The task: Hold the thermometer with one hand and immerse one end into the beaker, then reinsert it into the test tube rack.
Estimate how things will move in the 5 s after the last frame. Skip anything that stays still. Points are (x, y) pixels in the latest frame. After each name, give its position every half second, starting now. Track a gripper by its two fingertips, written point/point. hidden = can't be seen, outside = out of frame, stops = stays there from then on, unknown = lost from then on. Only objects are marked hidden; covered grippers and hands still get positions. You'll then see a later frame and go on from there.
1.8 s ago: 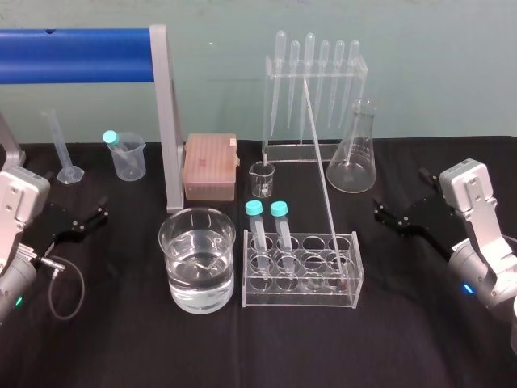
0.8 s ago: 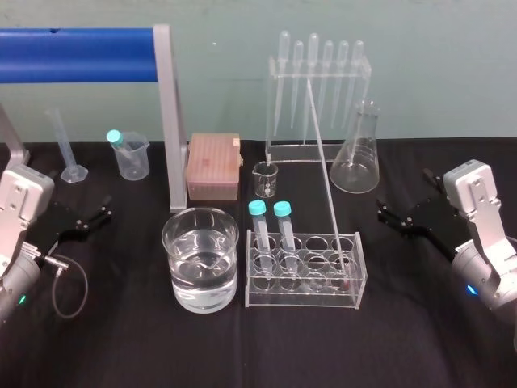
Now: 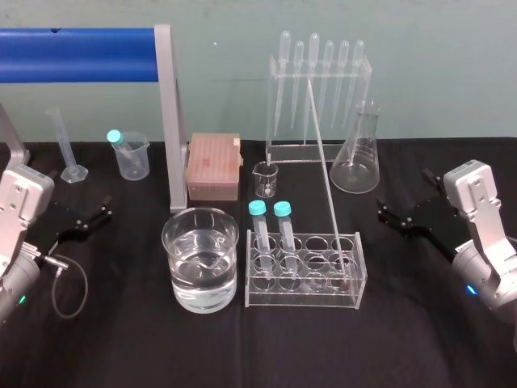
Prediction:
right gripper: (380, 202)/(427, 172) (380, 202)/(427, 172) (383, 192)/(431, 165) (387, 181)/(436, 158) (387, 170)/(437, 148) (383, 158)/(431, 136) (358, 153)/(402, 130) (333, 147)/(372, 125) (318, 138)/(355, 118) (303, 129)/(340, 111) (293, 121)/(330, 104)

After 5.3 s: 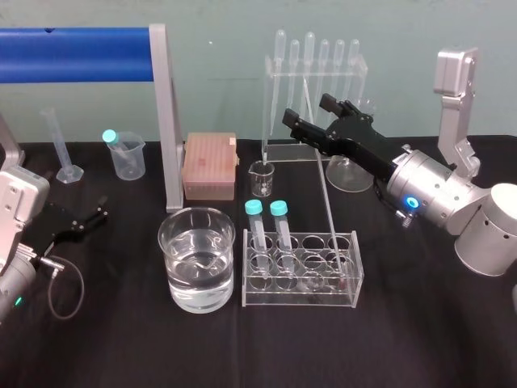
glass thermometer: (325, 183) (325, 183) (325, 183) (325, 183) (325, 183) (325, 183) (326, 183) (326, 183) (326, 183) (326, 181) (327, 167)
right gripper: (288, 116)/(325, 100) (289, 120)/(326, 105) (290, 125)/(327, 109) (292, 128)/(329, 112) (292, 129)/(329, 114) (292, 129)/(329, 114) (300, 127)/(323, 117) (307, 124)/(317, 120) (305, 124)/(315, 120) (306, 122)/(316, 118) (310, 107)/(319, 103)

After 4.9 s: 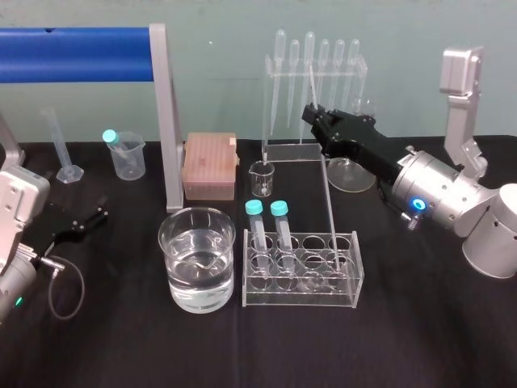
glass thermometer: (326, 173) (332, 141) (328, 108) (301, 79) (256, 73) (220, 89) (188, 107) (174, 131) (175, 156) (175, 167) (175, 179)
right gripper: (308, 113)/(317, 109) (317, 84)/(327, 80) (317, 48)/(327, 43) (289, 15)/(300, 9) (240, 5)/(250, 0) (199, 23)/(210, 17) (163, 44)/(173, 38) (149, 80)/(158, 74) (148, 107)/(157, 101) (147, 118)/(155, 113) (145, 130)/(154, 125)

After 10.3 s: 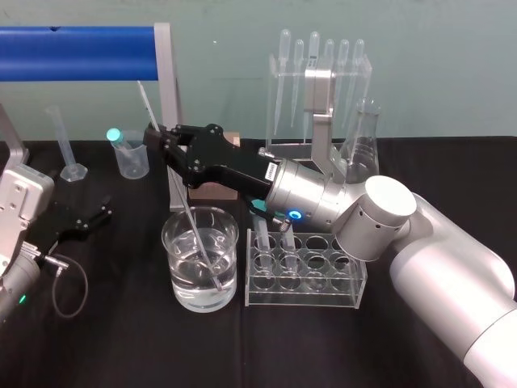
glass thermometer: (179, 185) (179, 185) (179, 185) (179, 185) (178, 166) (177, 135) (187, 98) (252, 66) (318, 67) (348, 94) (348, 114)
right gripper: (149, 137)/(157, 131) (149, 137)/(157, 131) (149, 137)/(157, 131) (149, 137)/(157, 131) (151, 117)/(159, 111) (155, 84)/(164, 77) (166, 36)/(177, 29) (243, 10)/(253, 8) (310, 7)/(322, 2) (339, 34)/(351, 26) (338, 59)/(350, 50)

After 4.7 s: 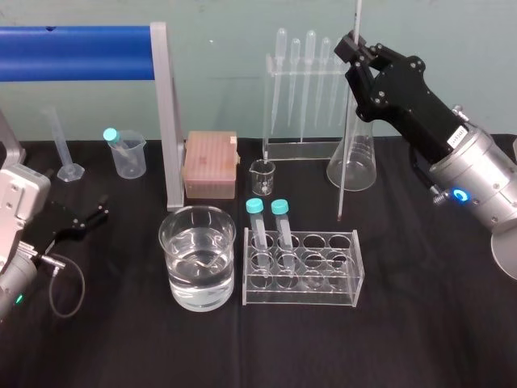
glass thermometer: (350, 105) (347, 120) (343, 134) (340, 149) (335, 163) (333, 171) (332, 178) (331, 180) (331, 180) (325, 182) (316, 185)
right gripper: (341, 49)/(353, 40) (337, 65)/(348, 57) (333, 82)/(343, 74) (329, 98)/(338, 91) (322, 113)/(332, 105) (319, 121)/(329, 114) (317, 128)/(327, 122) (317, 131)/(326, 124) (313, 131)/(325, 122) (304, 133)/(324, 117) (298, 138)/(329, 112)

